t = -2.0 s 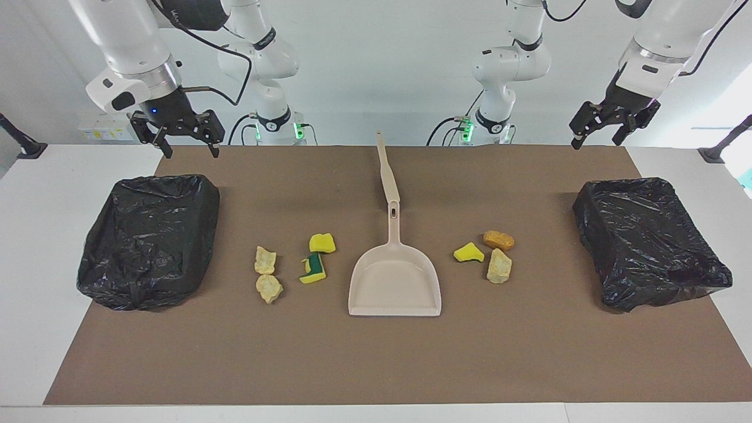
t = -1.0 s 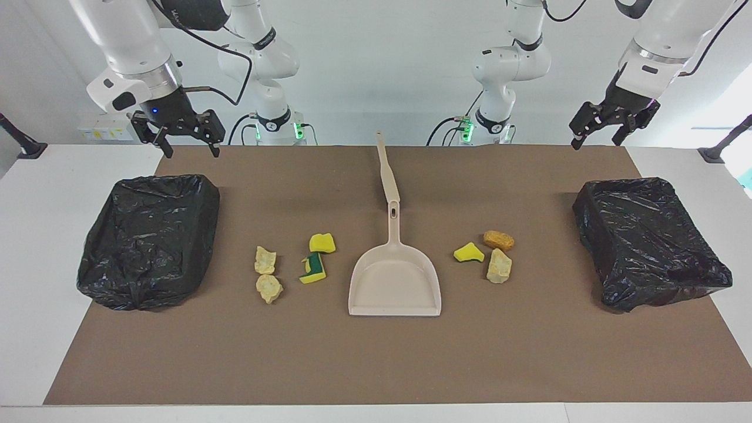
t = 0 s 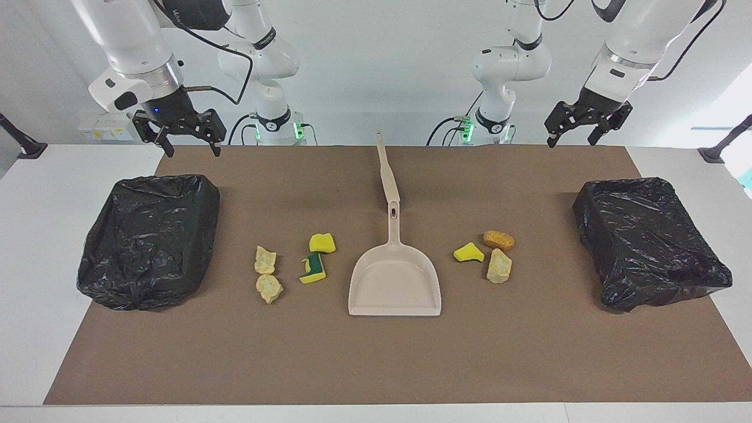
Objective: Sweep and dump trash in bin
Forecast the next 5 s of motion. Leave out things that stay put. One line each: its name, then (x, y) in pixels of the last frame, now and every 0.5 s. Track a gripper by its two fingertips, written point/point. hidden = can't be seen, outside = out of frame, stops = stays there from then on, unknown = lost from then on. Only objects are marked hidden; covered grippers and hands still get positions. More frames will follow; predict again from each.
beige hand brush: (388, 176) (388, 176) (388, 176) (388, 176) (388, 176) (388, 176) hidden hidden hidden (416, 157) (445, 159)
robot's left gripper: (552, 145)/(590, 142) (531, 146)/(568, 145) (469, 142)/(503, 142) (416, 148)/(447, 148) (377, 154)/(405, 156) (366, 151)/(393, 154) (376, 154)/(384, 155) (378, 156)/(386, 156) (394, 145)/(402, 146) (417, 130)/(426, 132) (442, 124)/(451, 125)
robot's right gripper: (173, 154)/(216, 154) (173, 153)/(216, 152) (198, 159)/(240, 156) (255, 191)/(293, 188) (310, 220)/(347, 216) (342, 230)/(377, 225) (377, 242)/(410, 238) (381, 239)/(409, 236) (379, 229)/(397, 227) (381, 226)/(392, 225) (377, 218)/(387, 215)

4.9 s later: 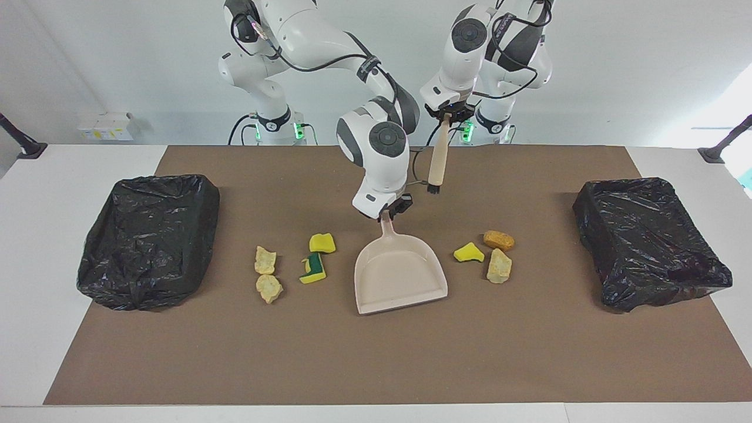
beige dustpan: (398, 267) (387, 246) (376, 232) (365, 230) (362, 231) (365, 231) (374, 231) stops
beige hand brush: (438, 157) (474, 168) (549, 199) (580, 224) (538, 238) (511, 242) (473, 238) (430, 229) (406, 219) (438, 206) (433, 189)
yellow sponge wedge: (469, 253) (469, 253) (469, 253) (469, 253) (469, 253) (469, 253) (438, 248) (401, 235) (388, 230) stops
brown nugget: (498, 240) (498, 240) (498, 240) (498, 240) (498, 240) (486, 239) (453, 231) (415, 221) (415, 215) stops
small bread roll: (499, 267) (499, 267) (499, 267) (499, 267) (499, 267) (496, 267) (460, 267) (417, 257) (391, 251) stops
robot's left gripper: (439, 124)/(448, 125) (467, 132)/(476, 132) (525, 159)/(535, 158) (551, 193)/(560, 191) (521, 208)/(529, 207) (495, 211)/(503, 210) (460, 207)/(468, 206) (417, 200)/(426, 201) (395, 191)/(403, 192) (421, 176)/(430, 175) (411, 162)/(419, 160)
robot's right gripper: (379, 220)/(390, 219) (348, 206)/(357, 200) (328, 211)/(334, 202) (315, 222)/(317, 212) (314, 224)/(316, 215) (316, 226)/(317, 217) (325, 225)/(327, 216) stops

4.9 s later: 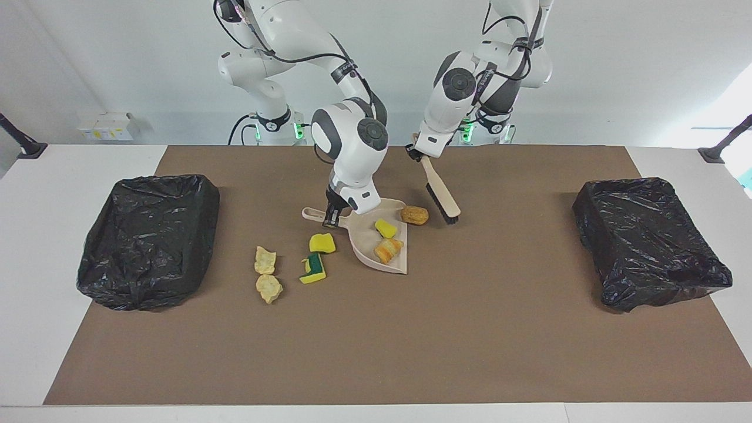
beige dustpan: (376, 231) (376, 231) (372, 233) (359, 227) (327, 211) (276, 200) (208, 196) (149, 203) (114, 206) (103, 202) (93, 193)
beige hand brush: (438, 188) (409, 196) (421, 200) (435, 195) (428, 184) (406, 188) (401, 192) stops
yellow sponge wedge: (385, 228) (385, 228) (380, 229) (366, 224) (334, 208) (284, 195) (219, 191) (160, 197) (128, 202) (123, 200) (121, 194)
brown nugget: (415, 215) (394, 216) (385, 215) (369, 208) (338, 190) (289, 178) (227, 175) (171, 182) (142, 187) (148, 190) (172, 194)
small bread roll: (389, 249) (389, 249) (386, 251) (374, 245) (343, 230) (290, 219) (222, 216) (162, 223) (131, 228) (149, 242) (175, 256)
robot's left gripper: (416, 161)/(424, 158) (394, 170)/(402, 170) (395, 171)/(403, 171) (428, 162)/(437, 161) (414, 152)/(423, 151) (392, 159)/(400, 159) (389, 165)/(396, 165) (385, 170)/(395, 169) (377, 169)/(404, 167) (396, 188)/(424, 183) (439, 190)/(469, 185)
robot's right gripper: (326, 226)/(328, 217) (326, 226)/(328, 217) (326, 227)/(327, 218) (313, 226)/(314, 217) (271, 209)/(273, 199) (211, 197)/(214, 186) (142, 188)/(146, 177) (64, 193)/(70, 183) (37, 192)/(41, 181) (27, 182)/(33, 171) (14, 153)/(22, 143)

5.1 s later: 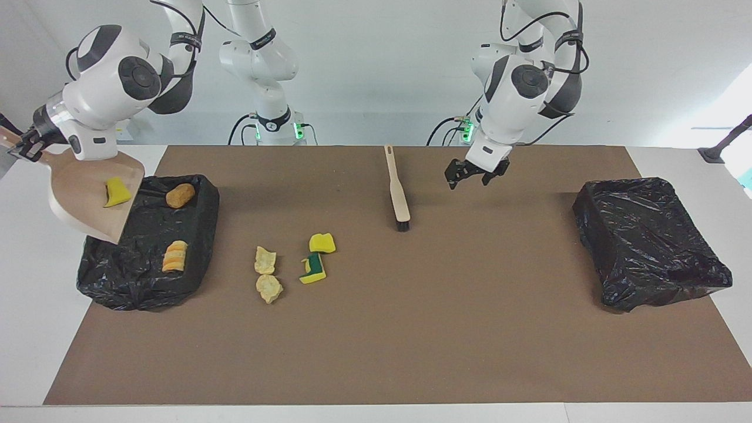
beige dustpan: (89, 190) (82, 185) (83, 186) (82, 187) (118, 194) (163, 204) (207, 220) (258, 227) (312, 234) (355, 244) (378, 262)
yellow sponge wedge: (117, 192) (123, 194) (125, 195) (120, 199) hidden (136, 226) stops
robot's left gripper: (454, 188)/(484, 184) (501, 185)/(533, 183) (539, 167)/(575, 167) (563, 142)/(602, 142) (565, 138)/(606, 139) (569, 144)/(609, 145) (561, 141)/(601, 142) stops
robot's right gripper: (14, 153)/(22, 142) (16, 148)/(22, 136) (17, 151)/(23, 139) (8, 149)/(12, 136) (50, 167)/(54, 156) (94, 175)/(101, 166) (157, 179)/(169, 172) (228, 175)/(240, 172) (299, 180)/(311, 179) (349, 190)/(360, 190) (375, 212)/(386, 211)

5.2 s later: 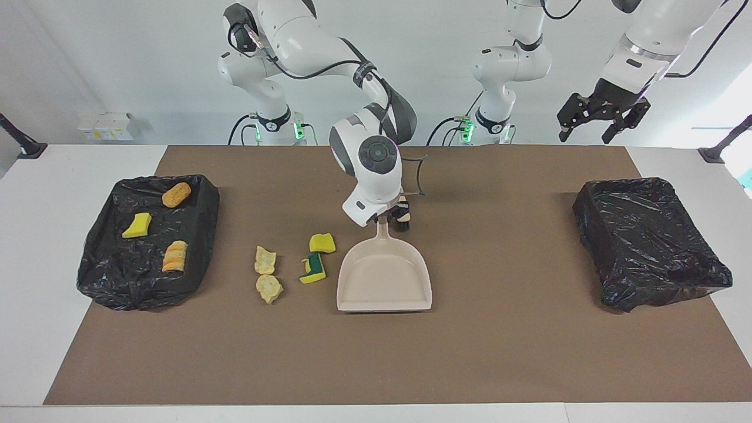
beige dustpan: (384, 270) (387, 284) stops
beige hand brush: (398, 193) (398, 193) (398, 193) (398, 193) (398, 193) (398, 193) (398, 193) (398, 192) (392, 189) (361, 183) (324, 190)
robot's left gripper: (565, 139)/(604, 140) (565, 139)/(604, 140) (565, 139)/(604, 140) (565, 139)/(604, 140) (565, 139)/(604, 140) (565, 139)/(604, 140) (565, 139)/(604, 140) (565, 139)/(604, 140) (564, 139)/(604, 140) (560, 149)/(601, 151) (507, 194)/(547, 200)
robot's right gripper: (377, 221)/(388, 221) (381, 236)/(391, 236) (373, 235)/(403, 234) (365, 214)/(399, 212) (351, 183)/(385, 180) (360, 175)/(391, 170) (380, 171)/(406, 166) (386, 172)/(400, 170) (384, 168)/(391, 167) (361, 153)/(369, 153) (327, 160)/(336, 161)

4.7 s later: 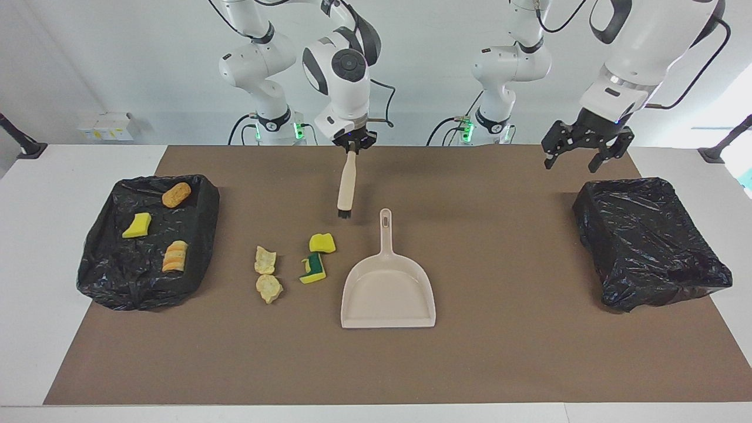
beige dustpan: (388, 287) (388, 287) (388, 287) (388, 287) (388, 287) (387, 289) (414, 292) (426, 268) (423, 254) stops
beige hand brush: (347, 181) (309, 196) (268, 226) (235, 254) (239, 265) (241, 267) (254, 265) (274, 261) (293, 256) (314, 251) (324, 247)
pale yellow crumpled scrap: (266, 260) (266, 260) (266, 260) (266, 260) (266, 260) (266, 260) (270, 258) (290, 252) (309, 248) (330, 244) (341, 241)
pale yellow crumpled lump: (269, 288) (269, 288) (269, 288) (269, 288) (269, 288) (269, 288) (276, 287) (292, 285) (307, 282) (326, 276) (338, 272)
green and yellow sponge piece: (313, 269) (313, 269) (313, 269) (313, 269) (313, 269) (313, 269) (313, 269) (315, 269) (330, 268) (348, 265) (360, 262)
yellow sponge chunk: (322, 243) (322, 243) (322, 243) (322, 243) (322, 243) (322, 243) (322, 243) (323, 243) (332, 241) (351, 240) (361, 236)
robot's left gripper: (549, 167)/(590, 169) (474, 206)/(513, 212) (392, 224)/(427, 229) (373, 230)/(406, 235) (370, 232)/(399, 236) (387, 235)/(398, 237) (432, 237)/(443, 241) (469, 219)/(478, 228) (474, 224)/(480, 233) (471, 219)/(477, 228) (468, 221)/(474, 230)
robot's right gripper: (349, 152)/(357, 153) (315, 166)/(323, 168) (269, 194)/(278, 195) (225, 222)/(235, 221) (228, 234)/(238, 232) (229, 235)/(239, 233) (243, 234)/(252, 232) (270, 229)/(279, 228) (291, 225)/(300, 224) (315, 220)/(324, 220) (326, 217)/(334, 217)

